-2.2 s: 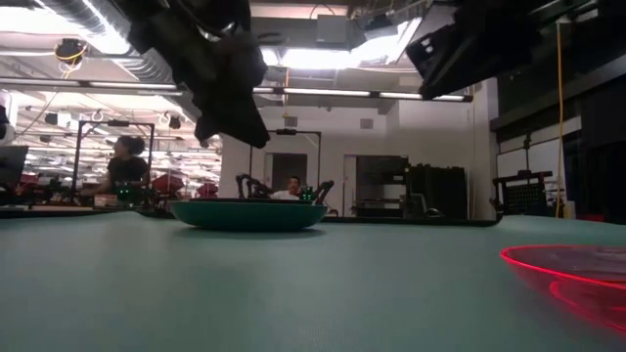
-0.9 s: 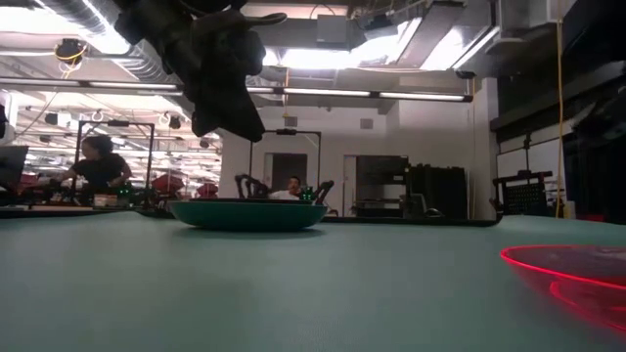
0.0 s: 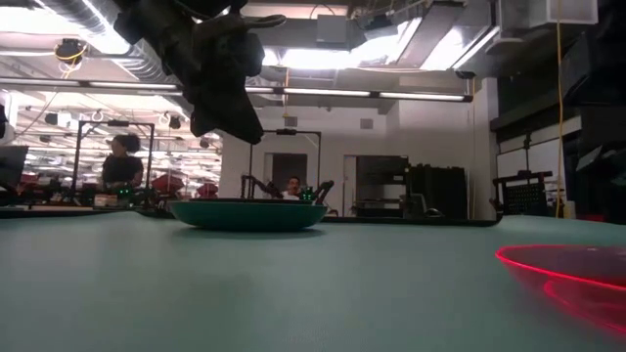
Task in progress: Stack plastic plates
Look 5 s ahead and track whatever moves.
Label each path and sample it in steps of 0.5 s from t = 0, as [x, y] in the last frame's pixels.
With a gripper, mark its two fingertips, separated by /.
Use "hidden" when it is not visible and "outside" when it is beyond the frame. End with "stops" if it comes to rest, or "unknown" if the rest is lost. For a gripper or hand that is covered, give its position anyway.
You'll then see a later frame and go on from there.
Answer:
translucent pink plastic plate: [603, 280] [608, 194] [617, 208] [623, 242] [592, 260] [494, 239] [373, 218] [345, 206] stops
robot's left gripper: [259, 142]/[261, 136] [259, 141]/[261, 136] [259, 141]/[261, 136] [259, 141]/[261, 136] [260, 141]/[262, 136] [266, 135]/[268, 130] [280, 125]/[284, 120] [279, 125]/[283, 120] [283, 165]/[288, 161] [285, 162]/[290, 158] [284, 173]/[289, 169]
robot's right gripper: outside outside outside outside [609, 238]/[608, 238] [486, 211]/[486, 211] [389, 196]/[389, 196] [362, 176]/[362, 176] stops

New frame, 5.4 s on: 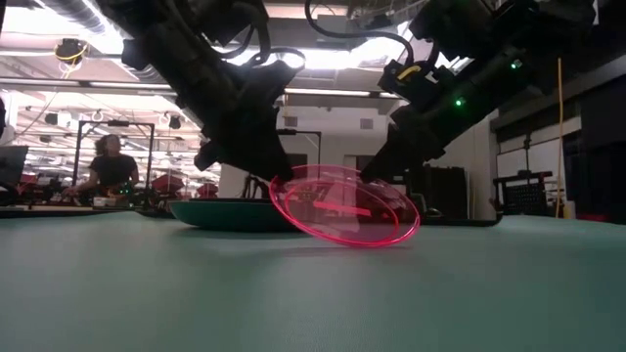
translucent pink plastic plate: [345, 205] [345, 205] [345, 201] [343, 182] [331, 155] [303, 161] [262, 188] [251, 198] [255, 198] [264, 197] [264, 197]
robot's left gripper: [286, 183]/[291, 179] [287, 182]/[288, 181] [288, 181]/[288, 181] [290, 173]/[290, 173] [291, 151]/[291, 151] [269, 165]/[269, 165] [229, 188]/[229, 188] [226, 190]/[227, 189] [225, 192]/[230, 189] stops
robot's right gripper: [362, 176]/[362, 176] [362, 176]/[362, 176] [361, 176]/[363, 175] [359, 138]/[361, 139] [375, 81]/[375, 84] [383, 70]/[382, 73] [386, 78]/[385, 80] stops

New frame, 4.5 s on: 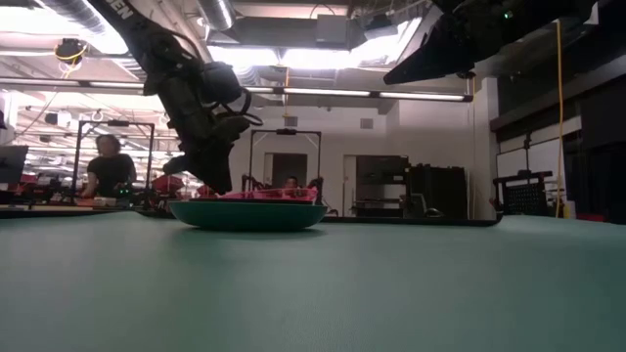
translucent pink plastic plate: [264, 197] [264, 197] [260, 199] [256, 201] [251, 204] stops
robot's left gripper: [225, 193]/[230, 190] [228, 193]/[233, 191] [231, 195]/[235, 194] [226, 207]/[230, 206] [223, 202]/[227, 201] [234, 152]/[238, 149] [249, 74]/[249, 74] outside outside outside [115, 6]/[115, 6]
robot's right gripper: [387, 78]/[385, 80] [386, 78]/[385, 80] [386, 78]/[385, 80] [386, 78]/[385, 80] [386, 78]/[385, 80] [391, 88]/[390, 89] [384, 73]/[383, 75] [367, 4]/[366, 5] outside outside [498, 11]/[497, 11]

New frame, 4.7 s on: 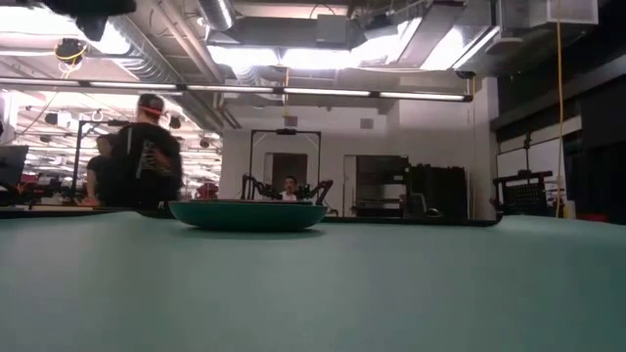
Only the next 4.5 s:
robot's left gripper: [139, 3]/[139, 3] [114, 9]/[114, 9] [131, 51]/[131, 51] [146, 79]/[146, 79] [159, 81]/[159, 81] stops
robot's right gripper: outside [510, 17]/[509, 17] [510, 42]/[510, 42] [505, 62]/[504, 62] [501, 89]/[501, 88] [500, 95]/[499, 95] stops

